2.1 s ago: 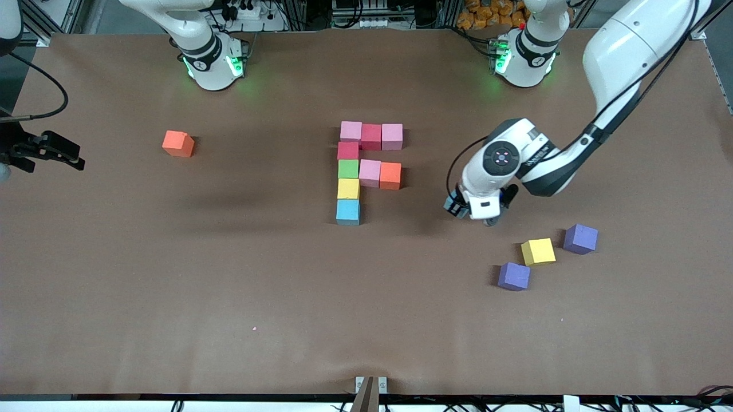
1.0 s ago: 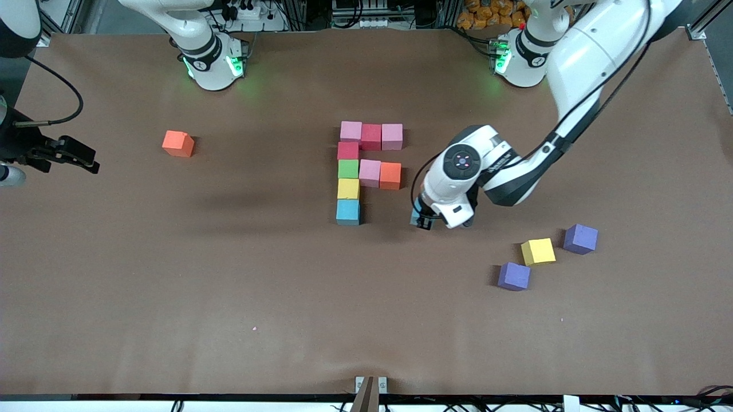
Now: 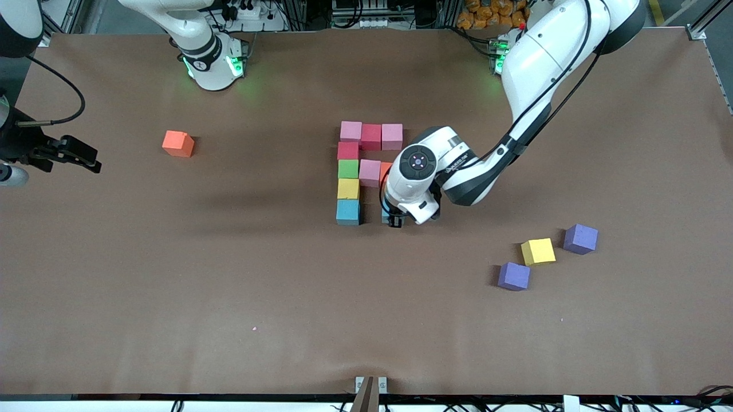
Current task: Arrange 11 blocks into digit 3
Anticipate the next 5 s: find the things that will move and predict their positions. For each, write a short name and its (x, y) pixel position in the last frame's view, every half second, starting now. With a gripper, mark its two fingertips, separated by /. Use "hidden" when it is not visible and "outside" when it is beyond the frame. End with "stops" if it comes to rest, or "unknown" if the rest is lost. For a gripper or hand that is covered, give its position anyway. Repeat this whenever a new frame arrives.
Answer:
blue block: (392, 213) (383, 212) (376, 212) (374, 213) stops
robot's left gripper: (391, 220)/(392, 203) (382, 219)/(380, 203) (375, 219)/(374, 202) (375, 223)/(374, 206) (371, 222)/(370, 206) (369, 221)/(368, 204) (368, 224)/(368, 202) (366, 231)/(364, 202) (375, 237)/(373, 205) (420, 253)/(429, 220) (467, 265)/(491, 242)

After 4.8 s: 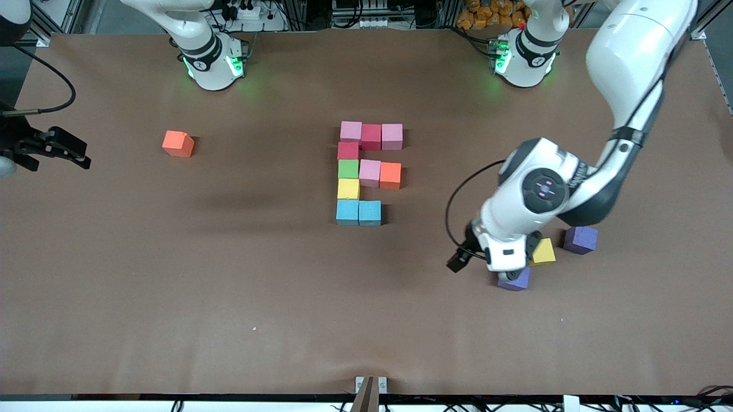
purple block: (513, 276) (513, 276) (513, 276) (513, 276) (513, 276) (513, 276) (512, 276) (487, 270) (452, 261) (430, 248) (417, 234)
robot's left gripper: (451, 264)/(470, 236) (491, 266)/(524, 255) (498, 270)/(533, 271) (504, 275)/(538, 282) (506, 276)/(539, 285) (505, 276)/(538, 285) (501, 275)/(529, 281) (493, 277)/(512, 276) (452, 270)/(468, 260) (413, 252)/(419, 234) (402, 237)/(403, 219)

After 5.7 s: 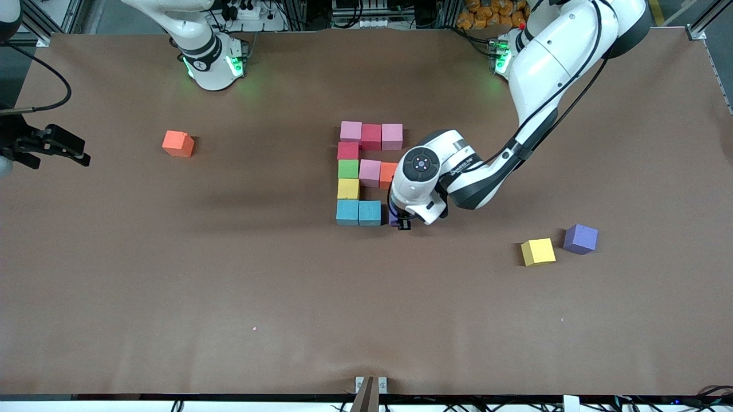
robot's left gripper: (401, 223)/(399, 205) (399, 220)/(397, 203) (395, 221)/(394, 204) (392, 221)/(392, 204) (392, 220)/(392, 204) (391, 223)/(391, 201) (392, 228)/(391, 200) (388, 223)/(388, 193) (421, 234)/(429, 203) (472, 245)/(493, 217) (523, 241)/(557, 221)

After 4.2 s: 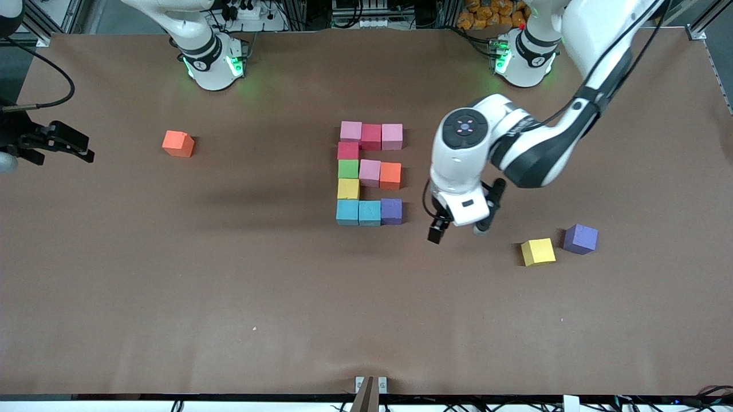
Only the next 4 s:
robot's left gripper: (437, 238)/(450, 208) (489, 246)/(515, 220) (541, 235)/(578, 218) (584, 219)/(625, 207) (592, 207)/(635, 194) (599, 193)/(642, 178) (599, 183)/(644, 169) (626, 167)/(672, 159) (617, 155)/(664, 149)

